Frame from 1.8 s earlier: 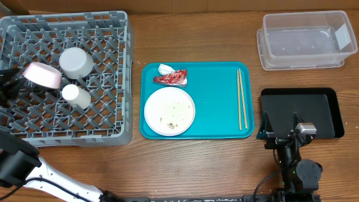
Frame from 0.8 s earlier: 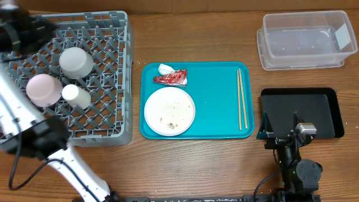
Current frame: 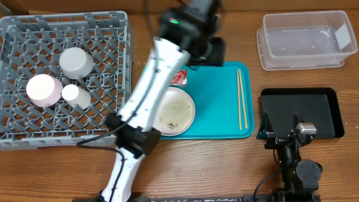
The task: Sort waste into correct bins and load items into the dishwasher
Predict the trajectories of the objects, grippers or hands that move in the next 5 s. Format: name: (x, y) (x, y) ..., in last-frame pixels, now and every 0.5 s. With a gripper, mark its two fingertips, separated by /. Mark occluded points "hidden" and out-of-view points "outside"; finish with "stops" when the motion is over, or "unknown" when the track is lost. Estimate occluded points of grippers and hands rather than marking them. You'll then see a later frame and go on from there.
wooden chopstick: (239, 100) (239, 100) (239, 100) (238, 100) (231, 100) (207, 79) (146, 53) (115, 48) (114, 50) (117, 55) (116, 55)
robot's left gripper: (209, 61)/(225, 61) (228, 86)/(241, 85) (232, 98)/(241, 98) (232, 97)/(241, 97) (233, 99)/(235, 99) (214, 81)/(214, 81) (128, 41)/(128, 41) (109, 45)/(109, 45) (123, 54)/(123, 54) (119, 55)/(119, 55) (117, 56)/(117, 56)

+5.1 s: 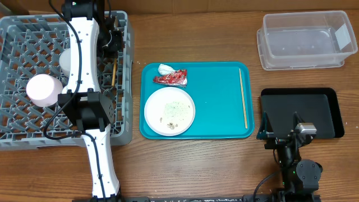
wooden chopstick: (243, 98) (243, 98) (243, 98) (243, 98) (243, 98) (243, 98) (243, 98) (243, 98) (236, 99) (193, 81) (140, 59)
robot's left gripper: (116, 56)/(118, 56) (105, 59)/(130, 55) (170, 41)/(178, 37) (214, 72)/(244, 72) (226, 79)/(247, 74) (229, 87)/(248, 85) (228, 87)/(245, 86) (230, 87)/(244, 87) (233, 87)/(236, 88) (230, 72)/(231, 72) (141, 40)/(141, 40)

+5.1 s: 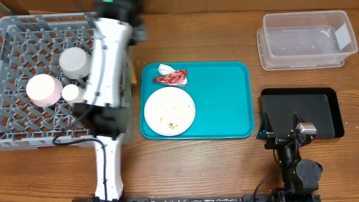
wooden chopstick: (130, 55) (120, 64) (114, 60) (111, 56) (114, 56) hidden hidden hidden hidden hidden hidden
robot's left gripper: (125, 43)/(126, 43) (123, 57)/(123, 57) (112, 54)/(112, 54) (111, 52)/(111, 52) (117, 49)/(117, 49) (105, 48)/(128, 46) (113, 47)/(136, 41) (159, 47)/(177, 36) (160, 60)/(186, 56) (152, 60)/(179, 56) (138, 55)/(167, 50)

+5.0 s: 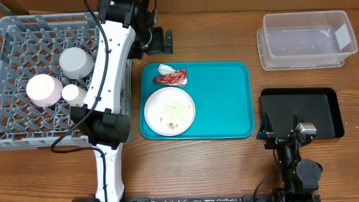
red wrapper: (171, 79) (171, 79) (171, 79) (171, 79) (171, 79) (171, 79) (171, 79) (171, 79) (170, 81) (197, 65) (256, 40)
robot's left gripper: (141, 56)/(170, 51) (82, 59)/(109, 47) (70, 62)/(97, 48) stops
robot's right gripper: (264, 113)/(294, 113) (264, 113)/(294, 113) (249, 122)/(266, 111) (285, 123)/(273, 110) (249, 64)/(266, 75) (173, 61)/(198, 63) (176, 77)/(194, 79) (177, 78)/(194, 80) (186, 80)/(187, 80) (202, 71)/(202, 71) (263, 30)/(263, 30)

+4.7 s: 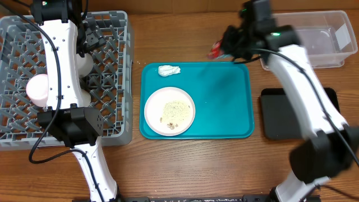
red wrapper: (221, 50) (286, 32) (291, 38) (284, 45) stops
robot's right gripper: (222, 46)/(222, 46) (299, 27)/(299, 27) (318, 25)/(322, 29) (297, 27)/(312, 41) (195, 41)/(213, 43) (157, 68)/(176, 67) (159, 69)/(177, 70) (173, 75)/(184, 76) (178, 76)/(188, 77) (163, 57)/(188, 59) (176, 69)/(199, 70)

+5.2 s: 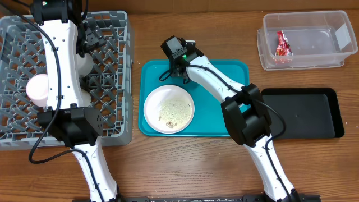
crumpled white napkin: hidden hidden (245, 26) (300, 44) hidden (310, 48) stops
white plate with food scraps: (169, 109) (169, 109) (169, 109) (169, 109) (169, 109) (169, 109) (170, 109) (172, 109) (174, 109) (188, 104) (211, 96)
robot's right gripper: (180, 70)/(195, 70) (193, 65)/(193, 65) (247, 23)/(247, 23) (303, 12)/(323, 31) (272, 37)/(294, 52) (212, 68)/(232, 71) (188, 103)/(204, 101) (193, 109)/(201, 109) (195, 110)/(199, 110) (216, 107)/(219, 107) (240, 88)/(244, 88)

